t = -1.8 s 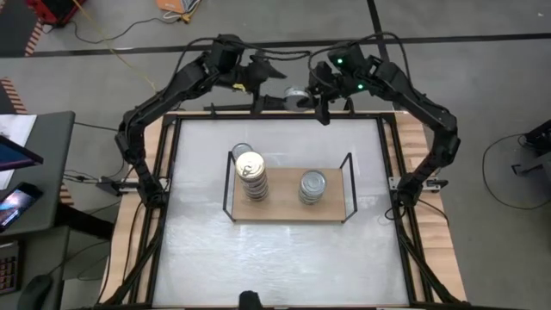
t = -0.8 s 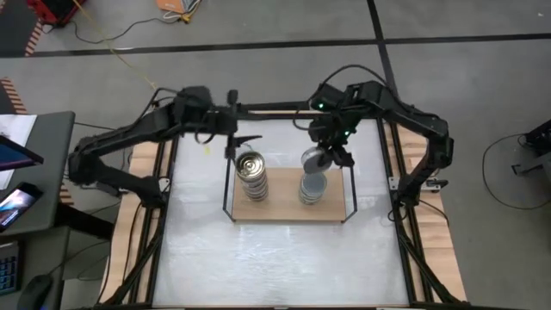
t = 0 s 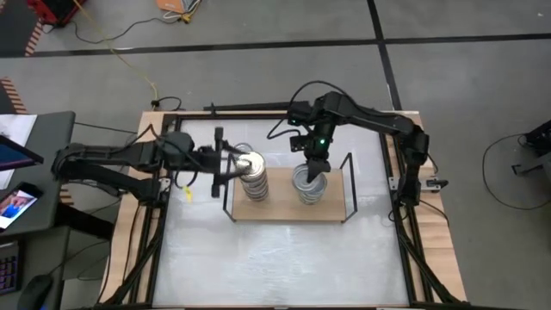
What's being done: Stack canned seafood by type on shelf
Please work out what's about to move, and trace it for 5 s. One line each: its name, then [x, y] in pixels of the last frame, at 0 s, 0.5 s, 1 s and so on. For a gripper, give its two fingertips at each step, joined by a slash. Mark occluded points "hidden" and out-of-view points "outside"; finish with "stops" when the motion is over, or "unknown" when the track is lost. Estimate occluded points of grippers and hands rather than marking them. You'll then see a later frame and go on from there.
silver seafood can: [307, 179] [316, 183] [318, 183] [315, 179] stops
robot's left gripper: [252, 155]/[251, 172] [240, 170]/[241, 187] [235, 176]/[235, 193] [235, 177]/[235, 194] [235, 177]/[235, 194] [235, 177]/[235, 194] [234, 174]/[235, 190] [228, 166]/[230, 183] [216, 150]/[223, 164] [217, 140]/[225, 152] [222, 135]/[228, 147]
robot's right gripper: [309, 183]/[309, 178] [318, 187]/[317, 182] [320, 187]/[318, 182] [316, 182]/[316, 178] [313, 177]/[315, 171] [316, 179]/[318, 171] [319, 172]/[321, 164] [332, 143]/[336, 133] [346, 131]/[354, 119] [343, 144]/[352, 130] [352, 145]/[360, 131]

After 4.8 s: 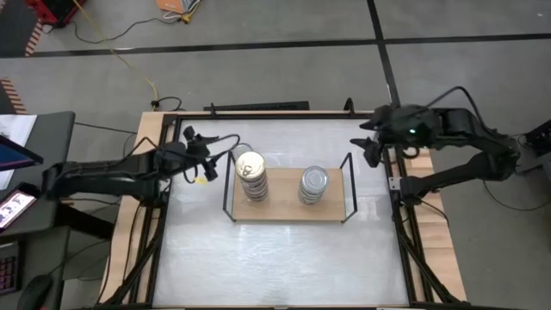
silver seafood can: [243, 153] [243, 153] [243, 153] [239, 153] [234, 152] [229, 151] [223, 157] [220, 160] [220, 170] [221, 183] [221, 183]
robot's left gripper: [221, 138]/[227, 150] [217, 130]/[224, 141] [223, 136]/[229, 144] [232, 144]/[237, 151] [223, 142]/[229, 149] [214, 145]/[221, 151] [208, 151]/[215, 157] [209, 153]/[216, 160] [213, 171]/[218, 178] [212, 185]/[217, 192] [214, 183]/[218, 191]
robot's right gripper: [350, 141]/[358, 126] [349, 155]/[356, 141] [345, 155]/[352, 139] [342, 164]/[349, 147] [342, 165]/[348, 148] [341, 166]/[347, 148] [334, 168]/[341, 151] [325, 172]/[331, 153] stops

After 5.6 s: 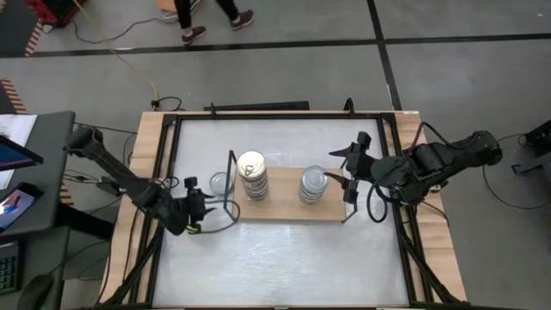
silver seafood can: [221, 183] [221, 183] [221, 183] [221, 183] [220, 189] [219, 194] [220, 195] [220, 195] [220, 194] [212, 206] [211, 205]
robot's left gripper: [216, 198]/[217, 207] [218, 201]/[217, 209] [218, 194]/[217, 202] [217, 189]/[217, 196] [216, 197]/[216, 197] [213, 214]/[213, 214] [210, 208]/[211, 212] [213, 201]/[212, 207] [216, 204]/[216, 206] [210, 217]/[210, 217] [211, 227]/[211, 228]
robot's right gripper: [324, 173]/[329, 154] [323, 175]/[328, 155] [319, 179]/[324, 159] stops

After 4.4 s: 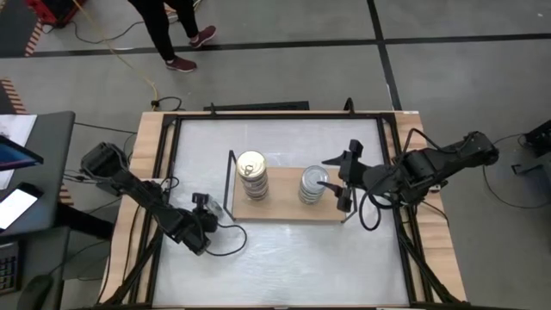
robot's left gripper: [211, 216]/[211, 216] [209, 229]/[209, 229] [211, 211]/[208, 223] [217, 196]/[211, 213] [219, 200]/[212, 216] [210, 204]/[203, 219] [203, 198]/[197, 212] [201, 195]/[191, 205] [210, 197]/[200, 208] stops
robot's right gripper: [318, 182]/[322, 163] [317, 182]/[322, 163] [317, 183]/[322, 163] [319, 183]/[323, 164] [319, 183]/[323, 164] [319, 184]/[323, 165] [319, 186]/[323, 166] [319, 188]/[323, 168] [319, 188]/[323, 168] [319, 188]/[322, 168] [313, 193]/[316, 173]

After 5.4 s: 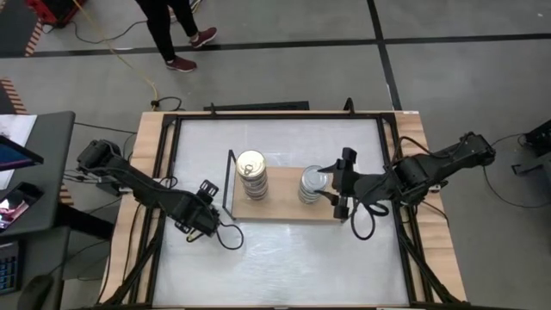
silver seafood can: [212, 207] [210, 208] [224, 235] [273, 209] [291, 182] [300, 158] [306, 143] [306, 144] [313, 156] [318, 168] [317, 177]
robot's left gripper: [207, 201]/[203, 207] [204, 201]/[200, 208] [219, 228]/[216, 237] [267, 202]/[265, 213] [285, 140]/[286, 148] [298, 130]/[299, 138] [301, 135]/[301, 144] [301, 135]/[301, 144] [295, 127]/[296, 146] [281, 167]/[279, 181] [264, 230]/[259, 244]
robot's right gripper: [315, 191]/[318, 171] [314, 191]/[318, 171] [314, 191]/[318, 171] [331, 180]/[334, 161] [343, 170]/[347, 151] [327, 154]/[332, 137] [310, 155]/[314, 137] [308, 151]/[310, 140] [312, 153]/[313, 143] [322, 166]/[323, 158] [320, 185]/[321, 178]

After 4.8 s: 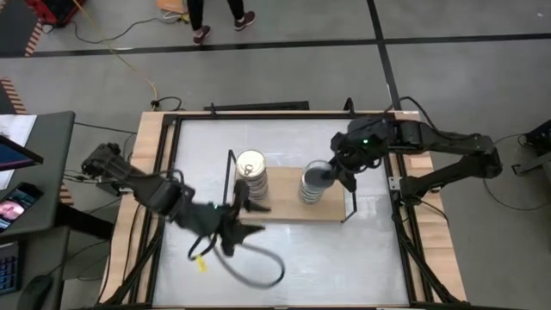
robot's left gripper: [271, 208]/[267, 224] [256, 237]/[252, 250] [247, 238]/[244, 252] [247, 236]/[244, 250] [248, 236]/[244, 250] [236, 229]/[233, 245] [225, 213]/[222, 228] [221, 193]/[220, 207] [217, 187]/[217, 200] stops
robot's right gripper: [322, 177]/[323, 169] [316, 183]/[317, 177] [319, 174]/[322, 170] [319, 174]/[324, 168] [320, 168]/[327, 163] [346, 150]/[351, 139] [354, 157]/[358, 144] [363, 160]/[367, 147] [378, 155]/[381, 143] [369, 153]/[373, 141] [356, 163]/[360, 150]

